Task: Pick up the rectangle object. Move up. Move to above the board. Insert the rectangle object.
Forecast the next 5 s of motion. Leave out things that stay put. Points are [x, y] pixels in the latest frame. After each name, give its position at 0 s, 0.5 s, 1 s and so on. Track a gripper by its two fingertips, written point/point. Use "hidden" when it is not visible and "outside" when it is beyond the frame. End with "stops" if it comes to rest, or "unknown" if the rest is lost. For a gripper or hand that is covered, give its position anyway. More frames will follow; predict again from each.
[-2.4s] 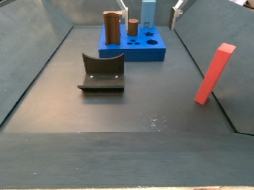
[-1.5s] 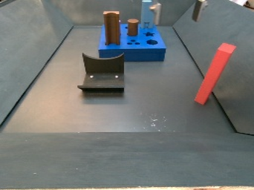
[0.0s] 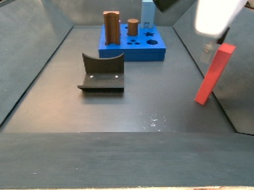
red rectangular block: [215, 74] [215, 74] [215, 74] [215, 73] [214, 72] [213, 70] [215, 61] [220, 49] [225, 36] [228, 24] [231, 13]
gripper: [206, 60]/[217, 44] [208, 72]/[218, 55] [217, 78]/[227, 59] [213, 73]/[223, 56] [214, 67]/[219, 59] [211, 66]/[216, 58] [211, 58]/[215, 51] [218, 44]/[222, 37] [225, 24]/[228, 17] outside outside

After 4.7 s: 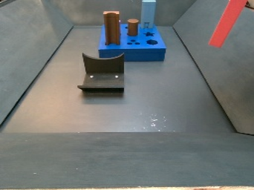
red rectangular block: [229, 19] [232, 10] [217, 3] [192, 1] hidden hidden [135, 4] [128, 7] [121, 8] [115, 10] [113, 11]

